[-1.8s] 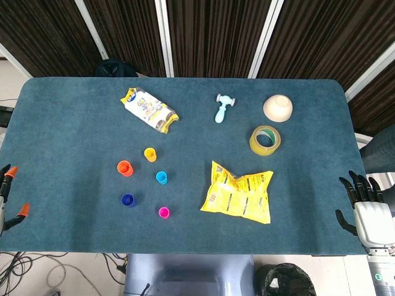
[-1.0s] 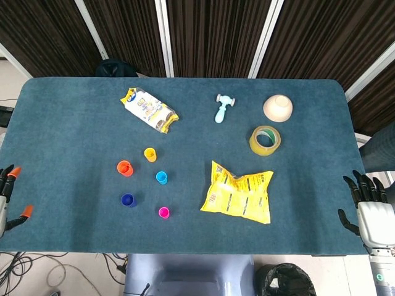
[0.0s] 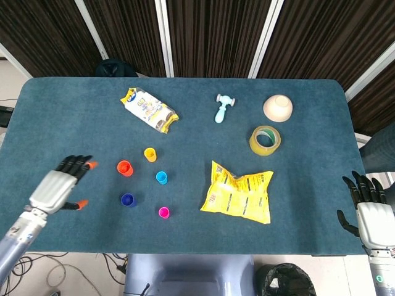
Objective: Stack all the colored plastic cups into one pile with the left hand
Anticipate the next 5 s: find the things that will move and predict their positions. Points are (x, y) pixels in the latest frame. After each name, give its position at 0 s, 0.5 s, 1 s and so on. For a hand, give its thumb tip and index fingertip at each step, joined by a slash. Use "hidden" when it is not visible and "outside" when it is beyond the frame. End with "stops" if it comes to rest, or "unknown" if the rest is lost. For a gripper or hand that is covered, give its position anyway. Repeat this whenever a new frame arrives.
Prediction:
dark blue plastic cup: (128, 200) (128, 200) (128, 200) (128, 200) (128, 200) (127, 189) (121, 167) (112, 157) (118, 162) (121, 165) (125, 168)
left robot hand: (87, 201)/(97, 163) (107, 206)/(120, 176) (120, 208)/(133, 185) (122, 208)/(134, 189) (125, 206)/(134, 191) (125, 196)/(132, 182) (118, 175)/(125, 160) (110, 164)/(115, 149) (116, 168)/(121, 154) (118, 171)/(124, 157) (118, 170)/(130, 139)
right robot hand: (339, 211)/(343, 178) (340, 210)/(346, 177) (341, 210)/(347, 176) (341, 209)/(347, 176) (342, 208)/(349, 175) stops

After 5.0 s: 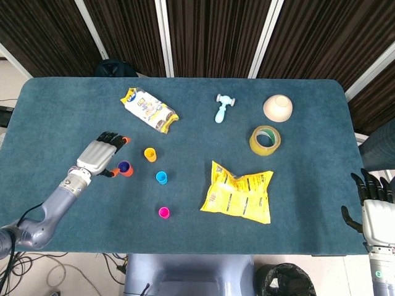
yellow plastic cup: (150, 155) (150, 155) (150, 155) (150, 155) (150, 154) (149, 151) (128, 157) (119, 162) (120, 164) (123, 167) (125, 168)
left robot hand: (118, 170)/(130, 139) (131, 163)/(140, 133) (139, 161)/(147, 137) (146, 162)/(152, 145) (149, 160)/(153, 148) (149, 157)/(153, 146) (127, 164)/(132, 151) (118, 168)/(123, 156) (118, 170)/(124, 158) (123, 175)/(135, 151) (138, 181)/(153, 152)

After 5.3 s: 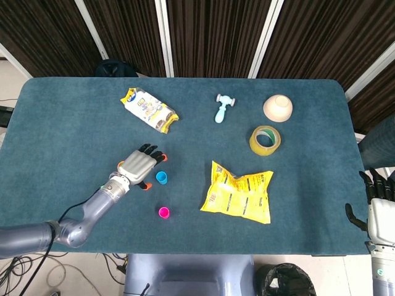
light blue plastic cup: (162, 178) (162, 178) (163, 177) (156, 168) (129, 159) (120, 161) (123, 165) (124, 167) hidden (124, 167) (124, 167)
left robot hand: (151, 184)/(165, 159) (155, 183)/(166, 167) (157, 180)/(164, 169) (151, 171)/(157, 160) (124, 164)/(129, 151) (114, 166)/(119, 153) (118, 170)/(124, 157) (123, 175)/(136, 145) (146, 196)/(163, 170) (158, 212)/(174, 192) (164, 215)/(174, 203)
right robot hand: (347, 204)/(360, 172) (348, 203)/(361, 171) (349, 203)/(362, 171) (349, 203)/(363, 171) (347, 203)/(361, 171) (347, 203)/(361, 171) (349, 203)/(364, 171) (348, 203)/(362, 171) (349, 203)/(364, 171) (350, 202)/(367, 171) (352, 201)/(369, 170)

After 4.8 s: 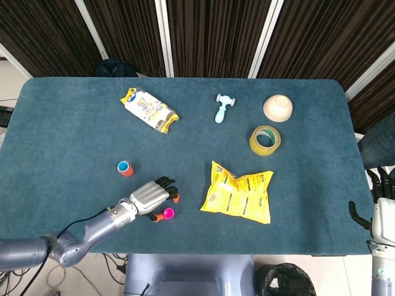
pink plastic cup: (168, 214) (169, 212) (167, 205) (146, 177) (125, 160) (120, 160) (121, 162) (122, 163) (123, 165) stops
left robot hand: (163, 216)/(176, 201) (165, 214)/(172, 204) (162, 207)/(169, 198) (141, 181)/(146, 170) (120, 165)/(124, 153) (115, 165)/(118, 153) (117, 166)/(119, 154) (118, 168)/(120, 156) (117, 169)/(122, 150) (108, 167)/(114, 141) (96, 163)/(99, 134)
right robot hand: (351, 202)/(367, 170) (353, 201)/(371, 170) (354, 200)/(373, 170) (354, 200)/(373, 169) (354, 200)/(372, 169) (354, 200)/(373, 169) (355, 199)/(375, 169) (356, 199)/(375, 168) (356, 199)/(375, 169) (354, 200)/(373, 170) (352, 201)/(370, 171)

